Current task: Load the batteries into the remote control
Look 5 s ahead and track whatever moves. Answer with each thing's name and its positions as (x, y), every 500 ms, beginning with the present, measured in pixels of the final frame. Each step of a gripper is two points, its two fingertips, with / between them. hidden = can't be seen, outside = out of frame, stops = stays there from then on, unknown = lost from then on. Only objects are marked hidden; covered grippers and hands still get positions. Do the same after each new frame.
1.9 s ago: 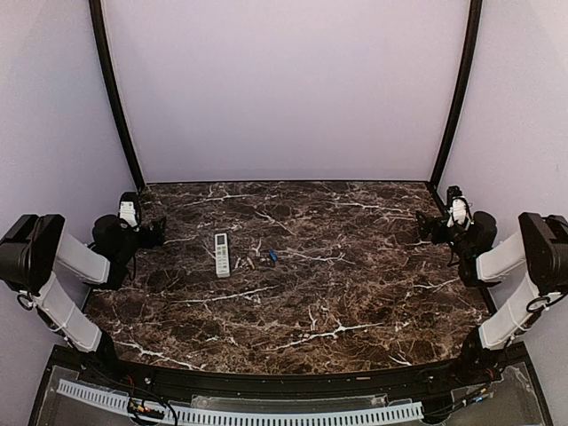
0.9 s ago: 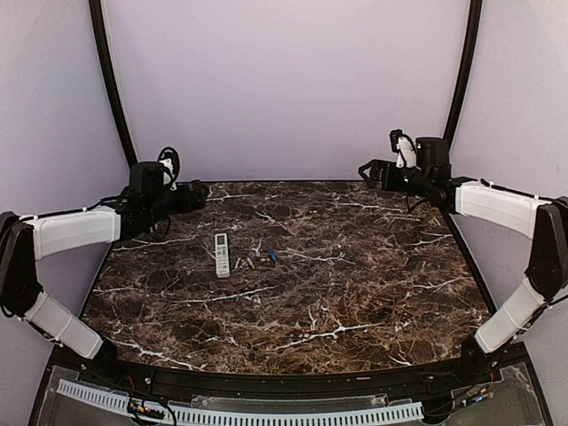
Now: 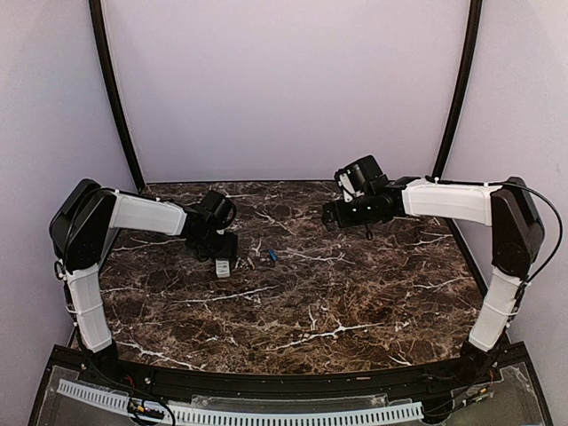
white remote control: (222, 255) (217, 254) (240, 147) (251, 149) (262, 153) (275, 154) (266, 162) (259, 165) (255, 160) (250, 155) (246, 152)
white battery cover: hidden hidden hidden hidden hidden (288, 173) (282, 178) (279, 178) (276, 171) (273, 164) (270, 160)
robot's left gripper: (214, 253)/(236, 253) (215, 249)/(225, 249) (238, 139)/(245, 145) (266, 148)/(268, 160) (264, 147)/(267, 163) (243, 147)/(257, 178) (264, 167)/(280, 177) (264, 159)/(272, 163) (260, 159)/(264, 160) (250, 142)/(253, 144) (249, 143)/(253, 145)
robot's right gripper: (323, 220)/(354, 214) (324, 217)/(355, 209) (307, 152)/(315, 126) (269, 193)/(261, 167) (264, 192)/(260, 179) (287, 178)/(291, 163) (279, 179)/(284, 163) (272, 189)/(277, 174) (267, 197)/(283, 158) (265, 164)/(272, 153) (253, 159)/(253, 155)

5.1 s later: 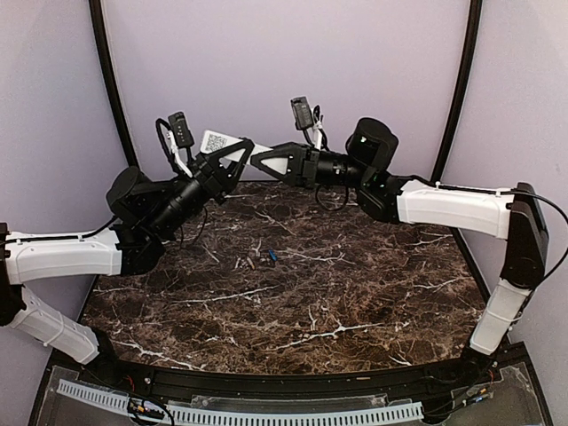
white remote control: (245, 153) (247, 158) (245, 159) (247, 162) (245, 162) (245, 165) (239, 163) (240, 164) (237, 162) stops
robot's left gripper: (249, 142)/(252, 144) (249, 145)/(251, 147) (245, 147)/(248, 148) (245, 150)/(248, 151) (246, 151)/(248, 152) (245, 153)/(247, 153) (239, 153)/(240, 153) stops
robot's right gripper: (252, 159)/(252, 157) (259, 165)/(258, 162) (265, 169)/(265, 162) (272, 162)/(274, 155) (253, 159)/(255, 157) (258, 165)/(258, 162) (263, 170)/(264, 166) (275, 169)/(277, 168) stops

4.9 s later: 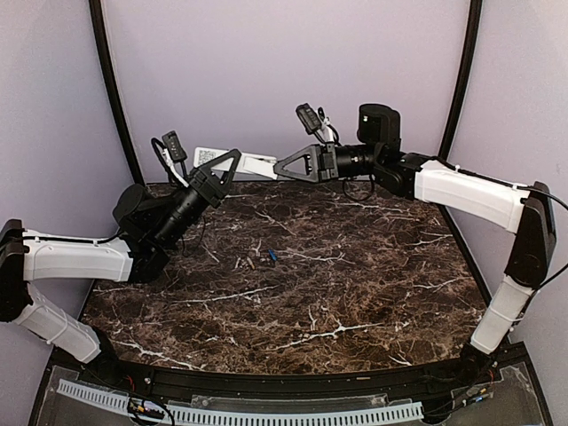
white remote control: (235, 162) (211, 172) (193, 178) (189, 180) (186, 182) (189, 186) (198, 191) (200, 193) (201, 191) (201, 188) (188, 186)
white battery cover: (260, 168) (286, 175) hidden hidden hidden hidden (327, 262) stops
robot's left gripper: (236, 154)/(239, 153) (211, 163)/(215, 161) (190, 172)/(195, 170) (190, 175)/(195, 173) (185, 176)/(190, 174) (189, 182)/(194, 181) (201, 184)/(205, 184) (204, 187)/(208, 186) (204, 191)/(210, 188) (202, 188)/(206, 186) (205, 186)/(207, 184)
robot's right gripper: (274, 170)/(274, 170) (283, 172)/(283, 172) (324, 220)/(324, 219) (327, 263)/(328, 260) (323, 276)/(327, 264) (282, 248)/(295, 219) (232, 225)/(240, 186) (218, 217)/(222, 195) (216, 208)/(220, 191) stops

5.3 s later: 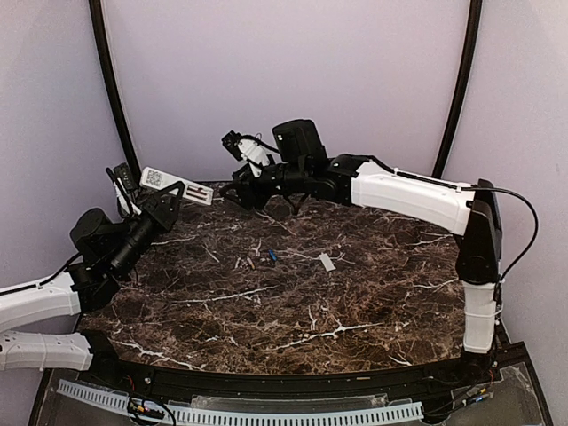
white remote control: (177, 186) (162, 204) (162, 205) (163, 206) (170, 203) (184, 197) (152, 209) (119, 213) (106, 216) stops
blue battery: (272, 256) (272, 256) hidden hidden hidden (199, 322) (195, 348) (193, 361) hidden hidden (180, 350)
robot's left gripper: (180, 187)/(183, 185) (164, 205)/(168, 203) (164, 206)/(169, 203) (165, 206)/(169, 204) (170, 201)/(175, 199) (185, 196)/(189, 195) (151, 208)/(155, 205) (118, 214)/(122, 211) (109, 216)/(113, 213) stops
robot's right gripper: (222, 193)/(235, 178) (258, 255)/(271, 248) (265, 255)/(273, 249) (271, 257)/(273, 256) (264, 246)/(265, 245) (256, 201)/(256, 198) (214, 296)/(221, 268) (192, 375)/(188, 346) (185, 359)/(184, 351) (191, 350)/(190, 344) (186, 354)/(184, 346)

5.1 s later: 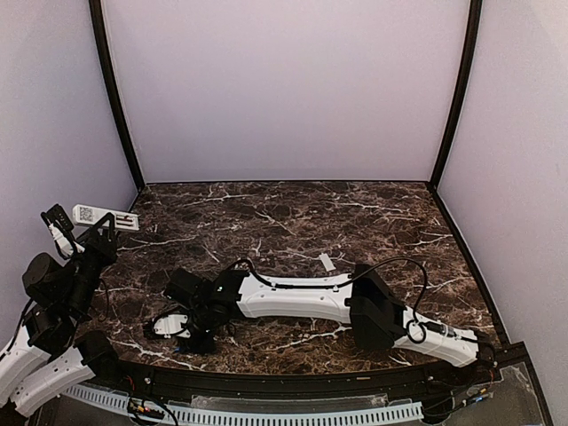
white remote control: (106, 217) (112, 219) (121, 218) (122, 216) (119, 216) (118, 216) (116, 216) (114, 218) stops
blue battery: (180, 350) (217, 332) hidden (288, 306) (284, 304) (285, 304) (286, 304) (286, 304) (286, 304) hidden hidden
robot's left gripper: (108, 218)/(113, 215) (111, 218)/(116, 215) (124, 219)/(129, 217) (125, 216)/(130, 214) (121, 215)/(126, 214) (123, 215)/(128, 213) (120, 216)/(125, 214) (118, 217)/(123, 216) stops
robot's right gripper: (184, 353)/(184, 348) (202, 348)/(202, 346) (276, 310)/(277, 309) (286, 308)/(291, 305) (288, 311)/(299, 303) (288, 302)/(294, 287) (285, 301)/(272, 283) (276, 303)/(261, 287) (267, 301)/(277, 284) (280, 309)/(291, 300) (303, 300)/(305, 299)

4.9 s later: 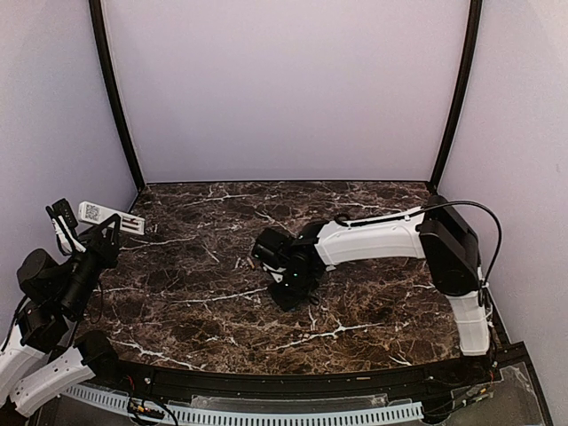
white remote control: (112, 218) (114, 218) (117, 218) (116, 218) (117, 217) (119, 217) (119, 217) (117, 217) (120, 217) (128, 215) (132, 211)
robot's left gripper: (114, 218)/(119, 216) (117, 219)/(121, 217) (120, 217)/(124, 216) (119, 217)/(124, 215) (119, 216)/(124, 215) (123, 216)/(128, 215) (122, 216)/(127, 215) (120, 216)/(126, 215) (119, 216)/(125, 215) (134, 216)/(139, 216) (137, 210)/(142, 210)
robot's right gripper: (289, 303)/(290, 302) (335, 298)/(337, 298) (338, 297)/(342, 297) (330, 295)/(344, 296) (311, 251)/(320, 238) (343, 306)/(328, 293) (345, 306)/(329, 297) (341, 304)/(339, 302) (318, 297)/(317, 295) (304, 296)/(305, 291) (295, 306)/(300, 281)

